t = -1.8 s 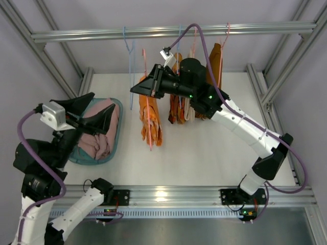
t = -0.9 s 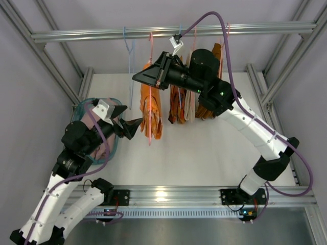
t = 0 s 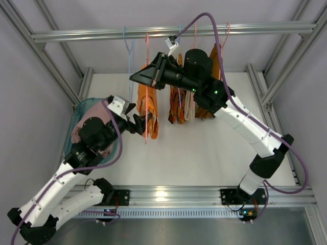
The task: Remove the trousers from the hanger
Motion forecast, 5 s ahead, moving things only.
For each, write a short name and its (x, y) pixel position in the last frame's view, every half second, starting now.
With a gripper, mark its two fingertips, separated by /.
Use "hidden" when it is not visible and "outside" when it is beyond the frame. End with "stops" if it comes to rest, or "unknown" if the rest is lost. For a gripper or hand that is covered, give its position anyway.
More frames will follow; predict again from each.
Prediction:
orange and white trousers: (148, 103) (157, 102) (152, 102) (155, 100) (156, 97) (153, 95) (143, 86) (110, 70) (67, 88) (49, 134) (64, 146)
pink wire hanger: (147, 89) (147, 88) (147, 88) (148, 88) (151, 88) (157, 91) (166, 97) (171, 102) (173, 102) (175, 104) (176, 107)
robot's left gripper: (136, 104)/(151, 114) (133, 109)/(149, 119) (137, 106)/(152, 114) (137, 96)/(153, 104) (147, 92)/(154, 97) (148, 89)/(150, 90) (136, 73)/(138, 74) (97, 41)/(99, 41) (32, 76)/(35, 76) (44, 127)/(46, 126) (59, 138)/(61, 138)
robot's right gripper: (130, 77)/(131, 78) (131, 77)/(131, 77) (131, 77)/(132, 77) (132, 75)/(132, 76) (132, 76)/(133, 77) (146, 80)/(147, 81) (155, 91)/(155, 91) (157, 96)/(157, 96) (158, 96)/(158, 96) (160, 96)/(160, 96) (161, 100)/(161, 100)

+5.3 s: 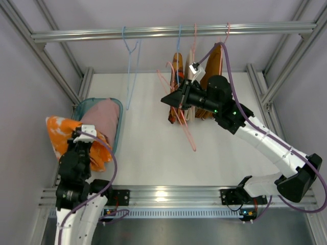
orange and white trousers: (78, 143) (87, 135) (92, 132) stops
pink wire hanger: (177, 106) (177, 106) (176, 102) (172, 95) (161, 80) (158, 69) (155, 66) (153, 66) (142, 67) (148, 67) (147, 67)
robot's left gripper: (75, 131)/(77, 131) (92, 112)/(94, 112) (84, 114)/(101, 112) (74, 101)/(97, 100) (79, 105)/(101, 104) (79, 107)/(101, 107) (79, 108)/(101, 107) (79, 108)/(101, 107) (79, 106)/(101, 105) (87, 106)/(107, 106) (85, 110)/(105, 111)
robot's right gripper: (162, 99)/(162, 99) (162, 99)/(162, 99) (161, 96)/(161, 96) (158, 89)/(159, 89) (144, 72)/(144, 72) (143, 58)/(143, 58) (145, 54)/(145, 54) (142, 52)/(149, 53) (139, 58)/(156, 59) (161, 74)/(175, 67) (222, 98)/(243, 92)

